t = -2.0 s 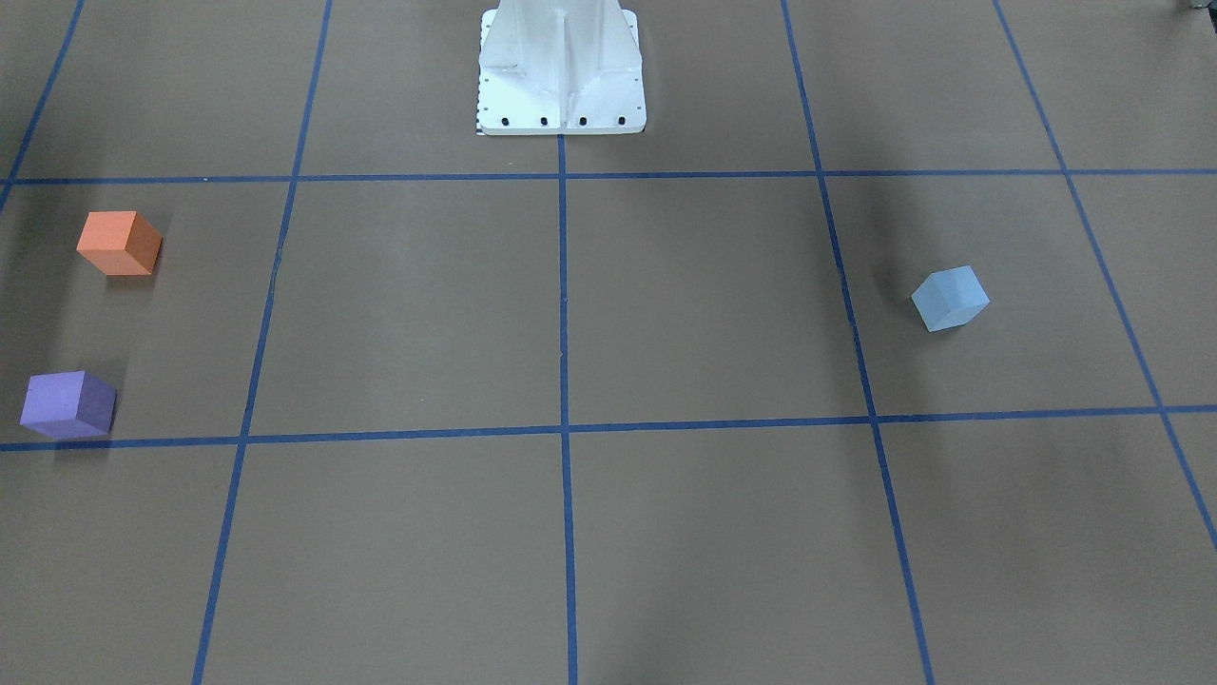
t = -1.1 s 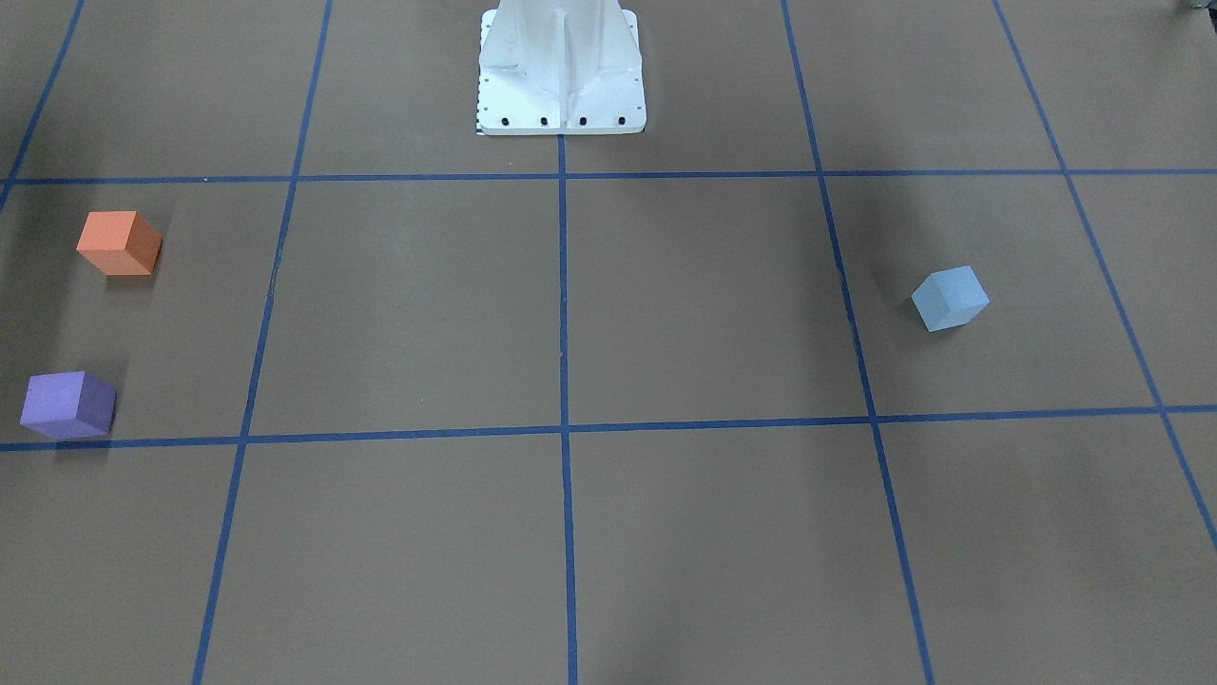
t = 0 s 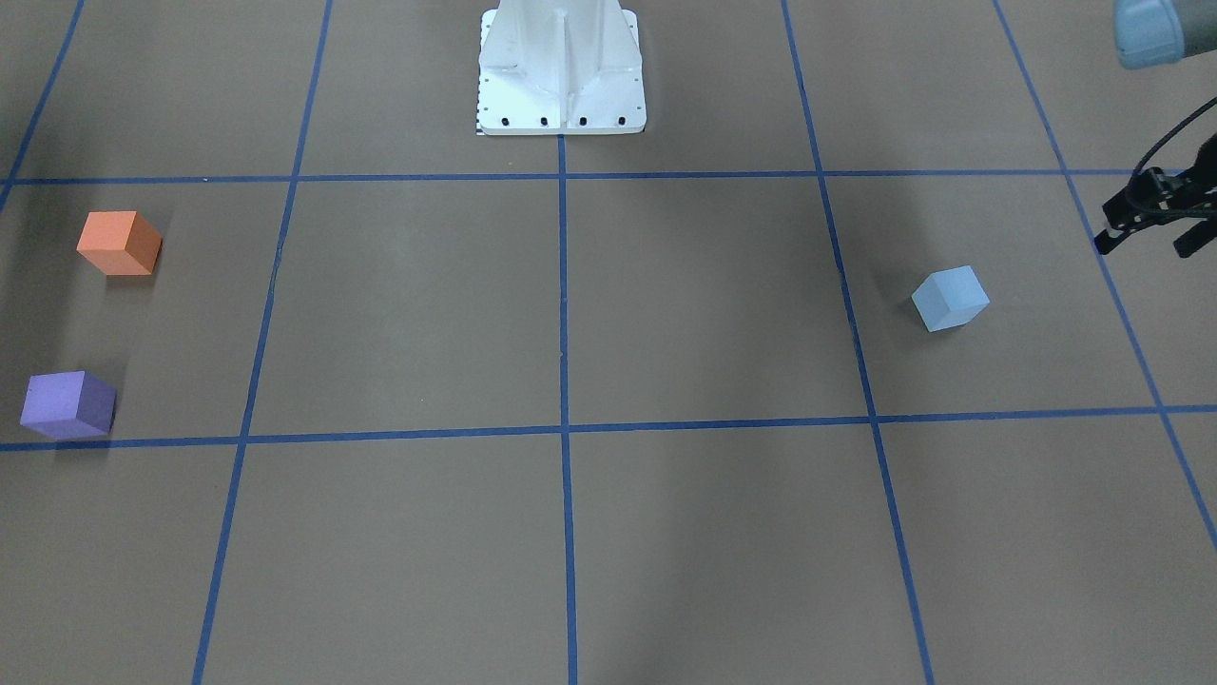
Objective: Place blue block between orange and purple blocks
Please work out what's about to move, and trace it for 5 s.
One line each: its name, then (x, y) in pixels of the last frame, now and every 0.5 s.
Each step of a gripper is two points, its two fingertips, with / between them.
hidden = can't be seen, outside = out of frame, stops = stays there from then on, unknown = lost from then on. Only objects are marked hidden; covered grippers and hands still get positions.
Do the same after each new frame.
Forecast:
light blue block: (949, 299) (949, 299) (949, 299) (949, 299) (949, 299) (949, 299) (887, 287) (786, 273) (684, 259) (635, 276) (596, 299)
robot's left gripper: (1173, 254)/(1099, 250) (1063, 262)/(997, 270) (1002, 290)/(941, 300) (995, 296)/(935, 307) (984, 294)/(924, 304) (973, 295)/(927, 303) (946, 272)/(909, 276) (872, 240)/(831, 243) (716, 244)/(673, 243) (604, 295)/(562, 295) (585, 316)/(546, 316)

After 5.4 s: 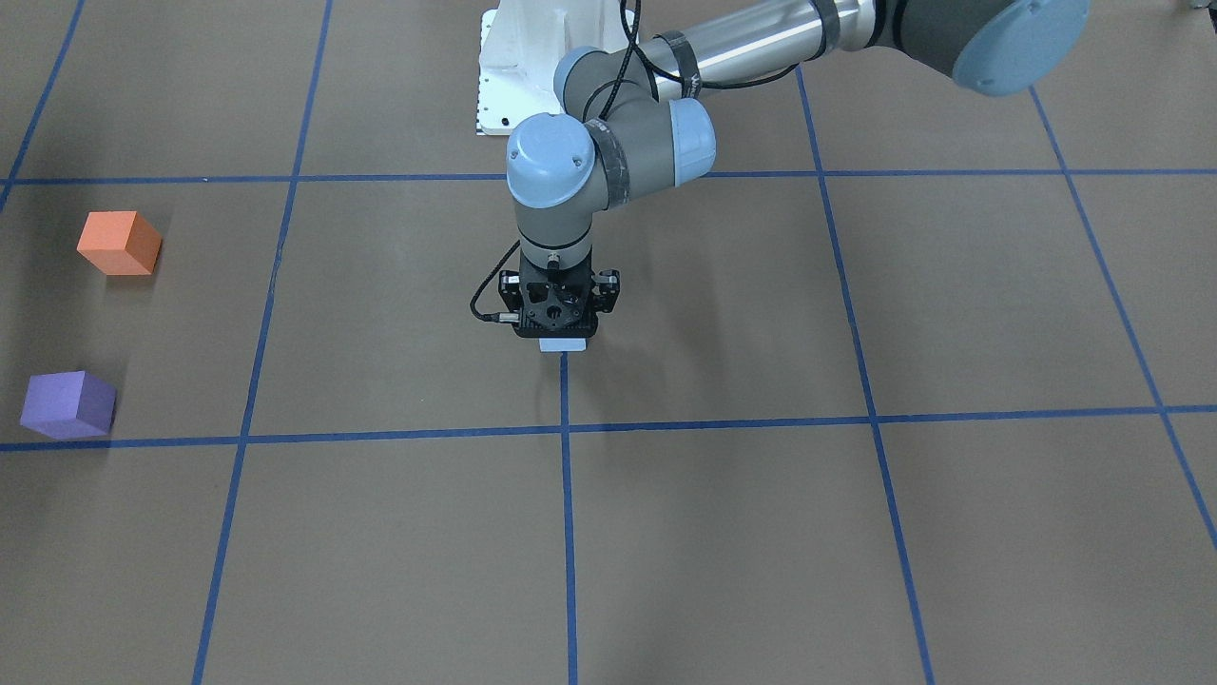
light blue block: (561, 320) (561, 320) (561, 320) (561, 320) (561, 320) (561, 320) (561, 320) (561, 320) (561, 320) (520, 310) (380, 275)
robot's left gripper: (583, 319)/(542, 318) (594, 318)/(529, 316) (624, 308)/(550, 307) (771, 266)/(693, 261) (940, 263)/(858, 254) (1128, 263)/(1037, 250) (1199, 263)/(1103, 248) stops
robot's right gripper: outside outside (17, 163)/outside (301, 132)/(195, 139) (527, 206)/(439, 208) (614, 282)/(538, 283) (609, 310)/(540, 309) (590, 315)/(523, 315) (590, 324)/(527, 325) (582, 325)/(542, 326) (581, 289)/(535, 291)

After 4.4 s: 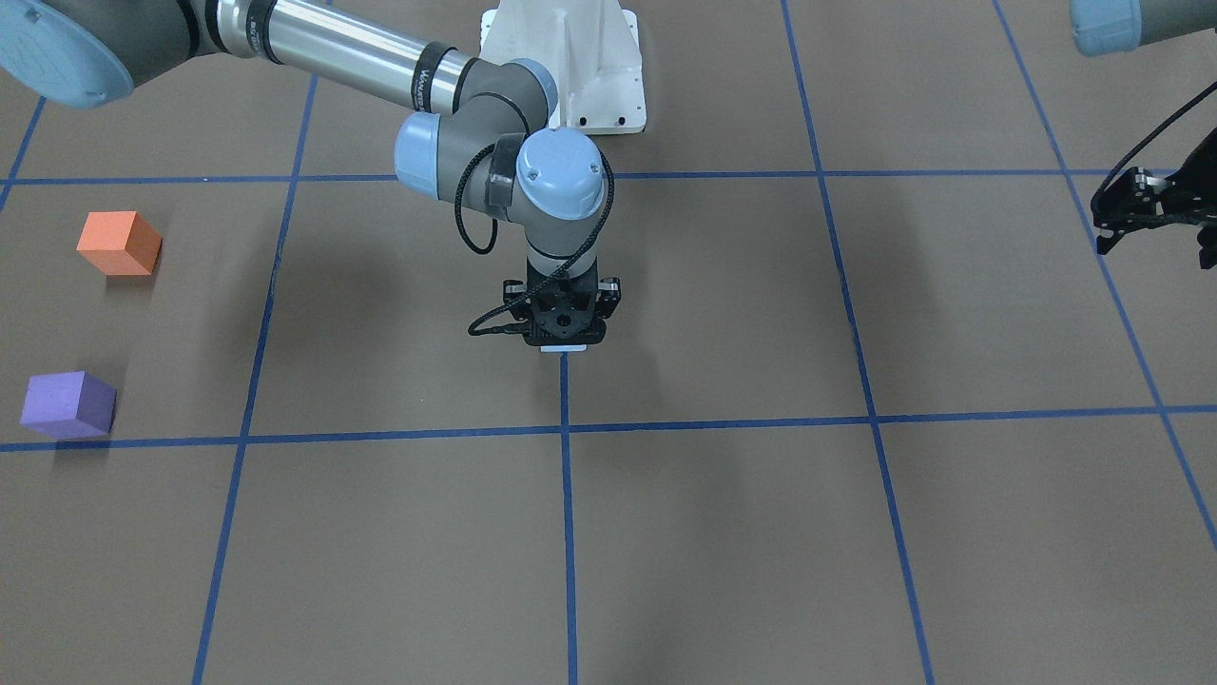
light blue block: (561, 320) (421, 285) (280, 250) (162, 230) (100, 251) (39, 272) (19, 289) (33, 302) (47, 316) (65, 315) (84, 311)
robot's left gripper: (1198, 263)/(1103, 249) (1196, 264)/(1101, 249) (1185, 256)/(1093, 239) (1208, 234)/(1120, 219) outside/(1132, 224) outside/(1135, 235) stops
robot's right gripper: (583, 325)/(538, 326) (588, 310)/(545, 312) (470, 238)/(414, 239) (144, 238)/(80, 243) outside (6, 274)/outside (60, 279)/(8, 284) (70, 285)/(19, 291) (79, 320)/(33, 323) (100, 314)/(55, 316) (120, 308)/(75, 311)

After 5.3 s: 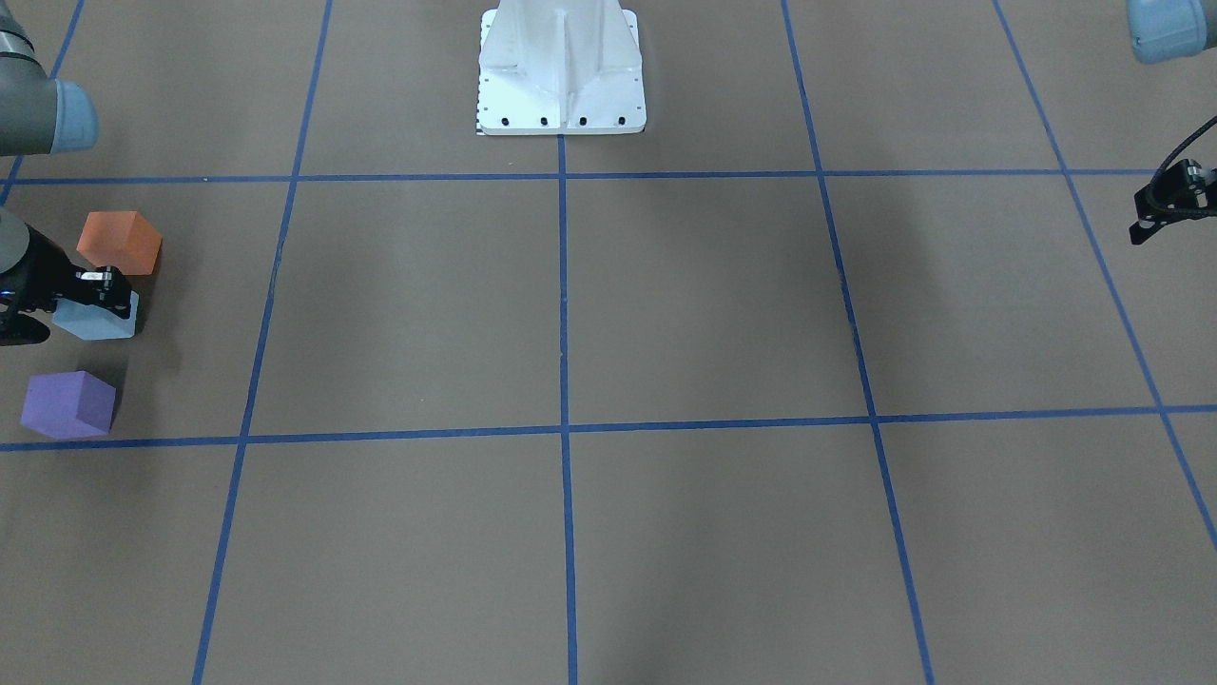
robot's left gripper: outside/(1136, 239) outside/(1145, 242) outside/(1146, 243) outside/(1148, 240) outside outside outside outside stops
robot's right gripper: (123, 309)/(78, 312) (127, 307)/(65, 310) (109, 302)/(34, 307) outside outside outside outside outside outside outside outside

